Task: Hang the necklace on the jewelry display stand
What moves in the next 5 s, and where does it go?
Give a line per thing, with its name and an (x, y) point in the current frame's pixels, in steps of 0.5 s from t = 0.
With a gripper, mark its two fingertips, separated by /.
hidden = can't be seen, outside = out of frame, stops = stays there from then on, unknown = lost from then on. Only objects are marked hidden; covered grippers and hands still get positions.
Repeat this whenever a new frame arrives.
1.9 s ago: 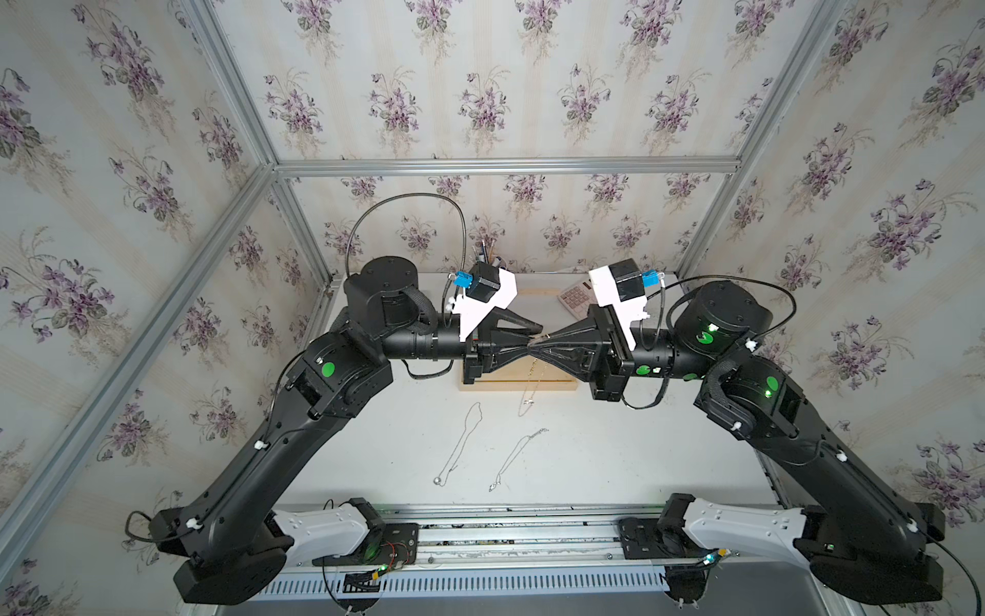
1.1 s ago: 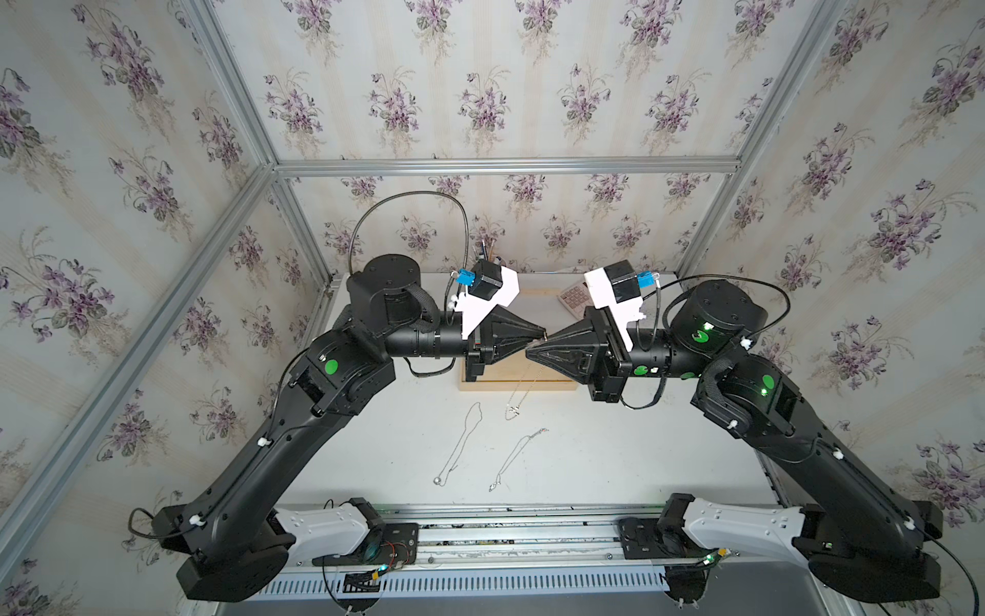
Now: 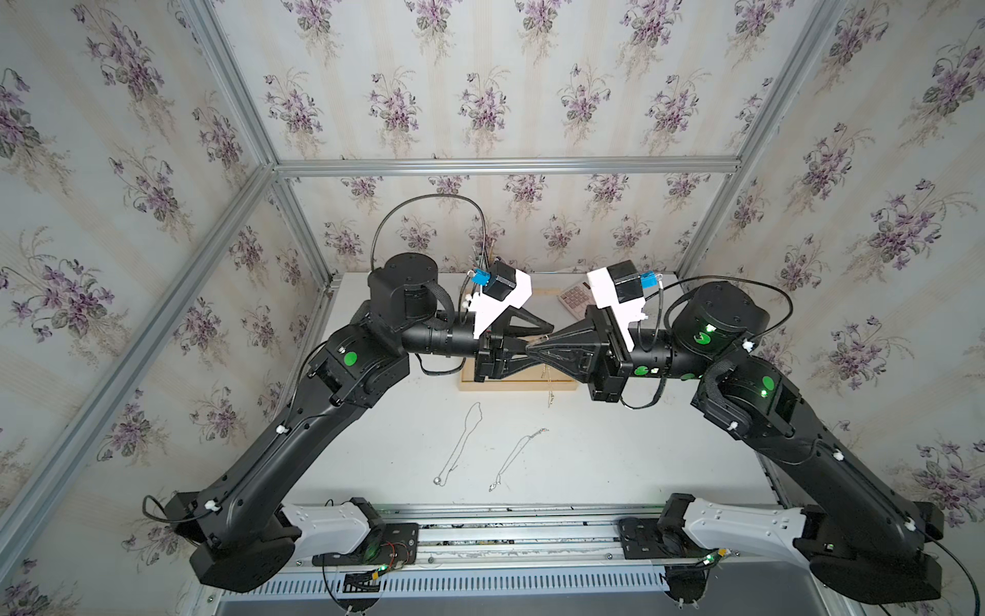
thin gold pendant necklace: (548, 371) (549, 370) (542, 371) (559, 355) (559, 330) (562, 318) (563, 307) (561, 301) (557, 297) (548, 293) (532, 294)
robot's left gripper: (552, 330)/(555, 354) (559, 340)/(559, 341) (557, 335)/(557, 336) (559, 314)/(559, 315) (555, 298)/(556, 299) (556, 295)/(557, 295) (556, 295)/(557, 296) (556, 286)/(556, 286) (554, 281)/(554, 281) (546, 275)/(546, 275) (536, 274)/(536, 274)
robot's right gripper: (527, 349)/(527, 348) (534, 350)/(534, 349) (543, 347)/(543, 346) (542, 343)/(542, 341) (552, 303)/(553, 302) (559, 284)/(560, 284) (561, 277)/(561, 276) (562, 277)/(563, 276) (561, 272)/(562, 271) (555, 264)/(555, 264) (538, 262)/(538, 261)

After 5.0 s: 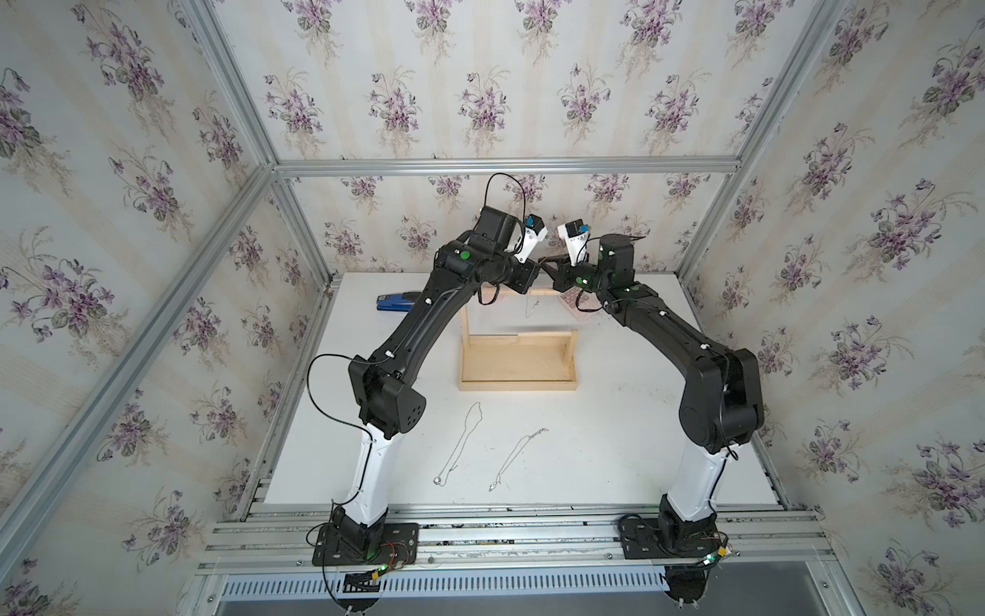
thin gold pendant necklace: (532, 294) (515, 297) (508, 297) (502, 297) (494, 299) (493, 300) (483, 302) (483, 305) (484, 310) stops
robot's left gripper: (536, 274)/(536, 274) (519, 279)/(520, 280) (504, 285)/(504, 285) (496, 289)/(496, 289) (489, 288)/(490, 288) (485, 290)/(485, 290) (481, 294)/(482, 294) (482, 287)/(482, 287) (479, 285)/(486, 287) (471, 279)/(491, 284) (451, 276)/(486, 284)
robot's right gripper: (538, 262)/(538, 261) (517, 267)/(517, 267) (501, 269)/(502, 268) (495, 270)/(496, 270) (488, 268)/(489, 268) (485, 271)/(485, 270) (476, 274)/(482, 268) (478, 271)/(492, 258) (494, 270)/(511, 256) (506, 264)/(525, 251) (523, 258)/(550, 245)

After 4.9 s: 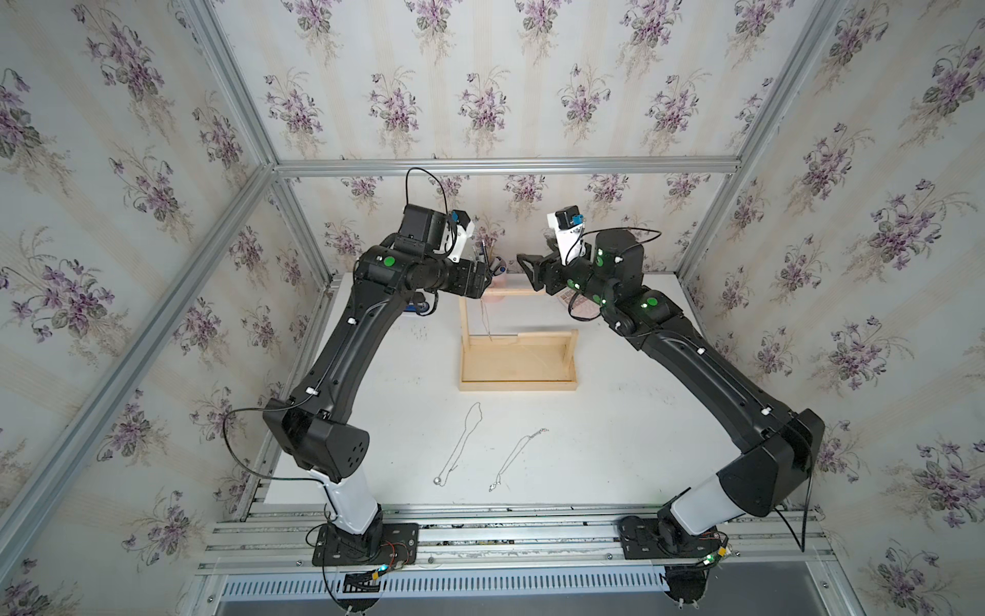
robot's left gripper: (456, 272)/(490, 280) (437, 302)/(473, 308) (448, 326)/(458, 327) (447, 330)/(448, 330) (435, 333)/(447, 334) (424, 333)/(457, 335) (422, 333)/(457, 335) (414, 330)/(455, 334) (380, 340)/(418, 339) (371, 357)/(408, 359) (376, 350)/(412, 354)
robot's right gripper: (518, 257)/(546, 242) (530, 293)/(552, 285) (553, 336)/(558, 335) (551, 334)/(552, 333) (558, 335)/(567, 333) (557, 334)/(572, 330) (551, 335)/(568, 330) (561, 308)/(602, 306) (606, 327)/(645, 331) (622, 326)/(661, 332) (621, 325)/(660, 330)

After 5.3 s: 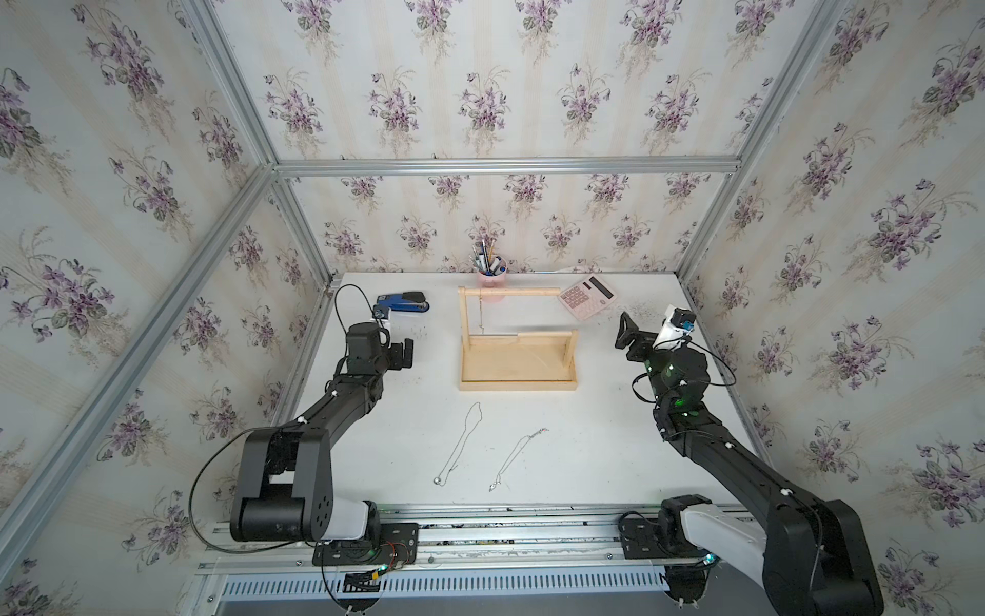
robot's left gripper: (371, 338)/(408, 341) (365, 321)/(403, 320) (397, 317)/(398, 317) (409, 341)/(422, 337) (429, 368)/(458, 366) (440, 377)/(469, 377) (434, 379)/(463, 380) (430, 377)/(460, 381) (429, 368)/(461, 371) stops
robot's right gripper: (624, 314)/(662, 321) (634, 316)/(642, 318) (631, 311)/(632, 311) (592, 345)/(609, 347) (555, 417)/(579, 420) (532, 436)/(556, 442) (515, 434)/(532, 440) (519, 438)/(531, 443) (532, 442)/(543, 445) (547, 421)/(558, 424) (549, 424)/(562, 426)

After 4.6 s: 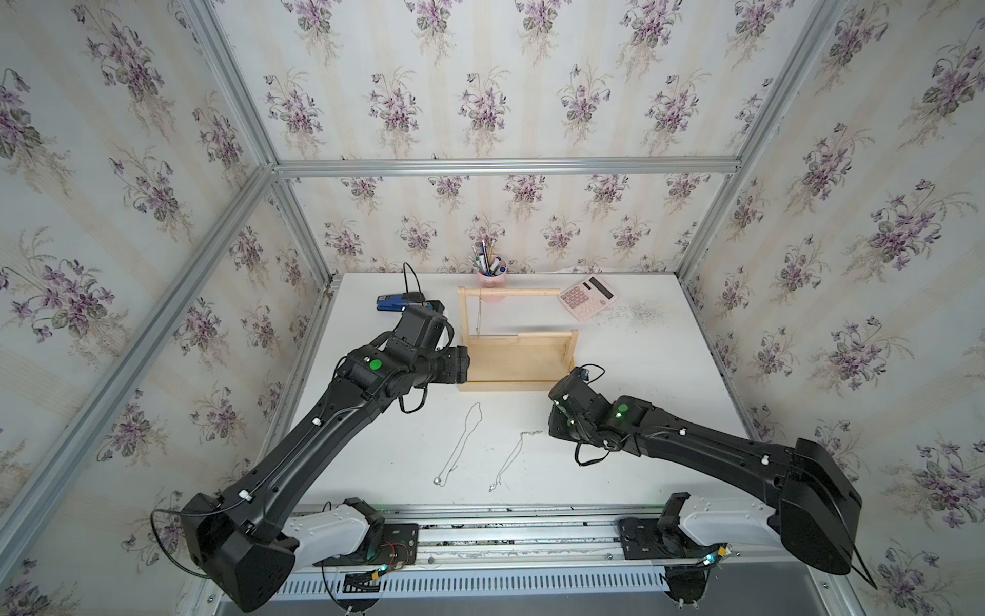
robot's left gripper: (435, 360)/(468, 361) (431, 364)/(464, 365) (434, 360)/(468, 359) (432, 362)/(467, 362) (427, 371)/(461, 373) (426, 378)/(460, 382) (421, 380)/(455, 384) stops
robot's right gripper: (550, 421)/(562, 424) (548, 423)/(560, 425) (546, 412)/(559, 413) (543, 412)/(556, 413) (537, 427)/(554, 429) (520, 432)/(536, 434) (514, 439)/(526, 441) (518, 442)/(520, 442) (517, 425)/(519, 425) (516, 431)/(545, 432) (524, 430)/(547, 434)

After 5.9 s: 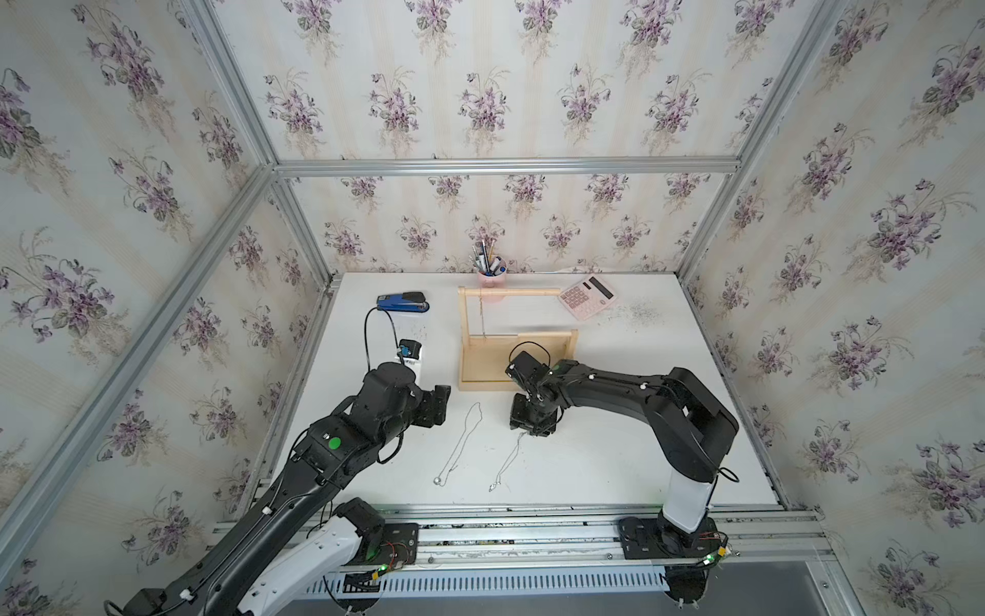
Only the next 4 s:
thin silver chain necklace: (512, 456) (512, 456) (511, 457) (511, 442) (516, 400) (520, 377) (518, 364) stops
robot's left gripper: (415, 384)/(449, 390) (417, 386)/(450, 391) (419, 384)/(453, 390) (423, 392)/(454, 397) (440, 381)/(470, 387) (468, 349)/(493, 361) (498, 337)/(513, 350) (517, 335)/(527, 347) (531, 338)/(533, 341)
robot's right gripper: (514, 431)/(531, 436) (524, 434)/(532, 435) (526, 433)/(527, 433) (523, 410)/(524, 410) (519, 374)/(520, 374) (522, 332)/(523, 332) (524, 328)/(525, 328) stops

